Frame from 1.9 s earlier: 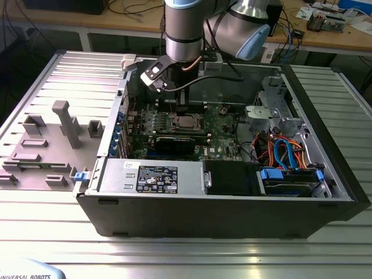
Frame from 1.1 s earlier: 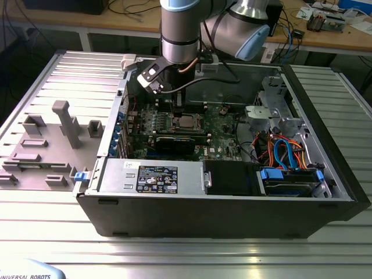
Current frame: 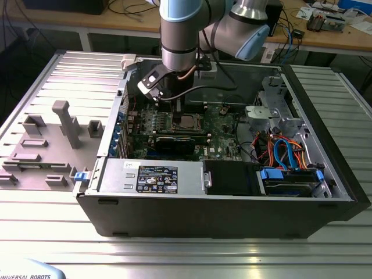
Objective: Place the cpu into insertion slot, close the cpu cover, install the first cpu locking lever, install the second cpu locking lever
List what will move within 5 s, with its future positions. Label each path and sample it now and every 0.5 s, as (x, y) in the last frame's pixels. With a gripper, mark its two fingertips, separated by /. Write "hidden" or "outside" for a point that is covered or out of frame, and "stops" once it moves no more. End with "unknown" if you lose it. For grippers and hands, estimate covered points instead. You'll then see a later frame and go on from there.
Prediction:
gripper: (177, 121)/(177, 121) (177, 121)/(177, 121) (177, 121)/(177, 120) (182, 121)/(182, 121) (185, 121)/(185, 121) (186, 121)/(186, 121) (187, 121)/(187, 121) (187, 121)/(187, 121) (187, 118)/(187, 118) (188, 115)/(188, 114) (188, 111)/(188, 111)

